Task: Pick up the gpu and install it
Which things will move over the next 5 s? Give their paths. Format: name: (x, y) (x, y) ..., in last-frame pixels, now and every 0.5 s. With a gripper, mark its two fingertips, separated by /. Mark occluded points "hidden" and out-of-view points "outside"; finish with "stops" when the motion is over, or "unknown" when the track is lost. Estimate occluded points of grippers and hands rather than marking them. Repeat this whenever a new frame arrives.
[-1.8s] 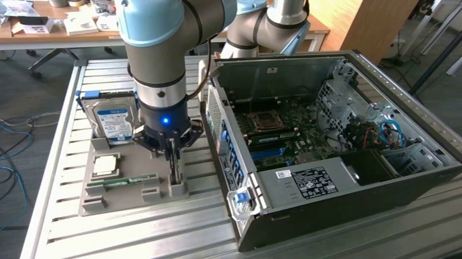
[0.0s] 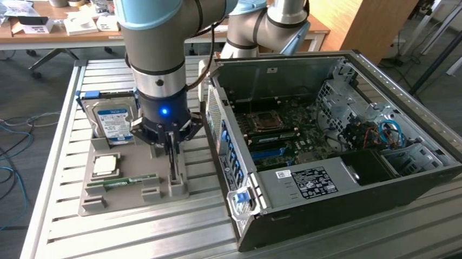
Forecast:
graphics card: (173, 152) (173, 148) (172, 143) (171, 138) (171, 132) (170, 125) (169, 116) (168, 108) (167, 100) (166, 91) (165, 84)
gripper: (177, 151)/(169, 152) (176, 148)/(168, 149) (176, 143)/(168, 145) (175, 139)/(167, 140) (175, 133)/(166, 134) (174, 126)/(165, 127) (173, 118)/(164, 119) (173, 109)/(163, 110) (172, 101)/(162, 102) (171, 94)/(161, 94) (170, 86)/(159, 86)

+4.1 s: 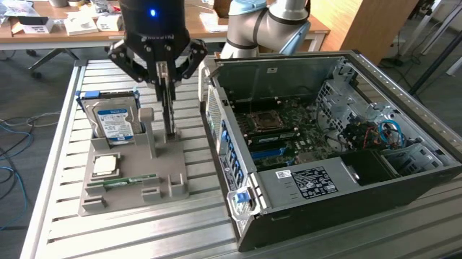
graphics card: (167, 98) (166, 90) (165, 83) (165, 79) (165, 78) (166, 78) (171, 78) (177, 78) (184, 77) (190, 77) (197, 77)
gripper: (172, 100)/(161, 100) (171, 92)/(160, 93) (170, 84)/(159, 85) (170, 80)/(159, 81) (169, 79)/(159, 80) (170, 79)/(159, 80) (174, 79)/(163, 80) (180, 78)/(170, 79) (187, 78)/(176, 79) (193, 77)/(182, 78) (199, 77)/(188, 78)

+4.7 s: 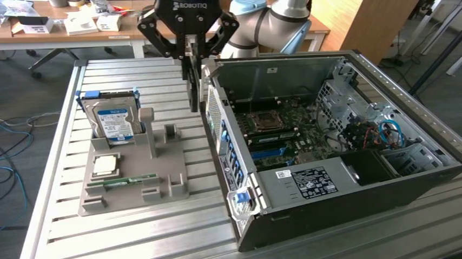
graphics card: (193, 77) (200, 77) (207, 76) (215, 76) (223, 76) (231, 76) (240, 76) (247, 75) (255, 75) (263, 75) (270, 74)
gripper: (195, 77)/(185, 78) (201, 77)/(191, 77) (208, 76)/(198, 77) (215, 75)/(205, 76) (223, 75)/(214, 75) (232, 74)/(222, 75) (240, 73)/(231, 74) (248, 73)/(238, 73) (255, 72)/(246, 73) (263, 71)/(254, 72) (271, 71)/(262, 71)

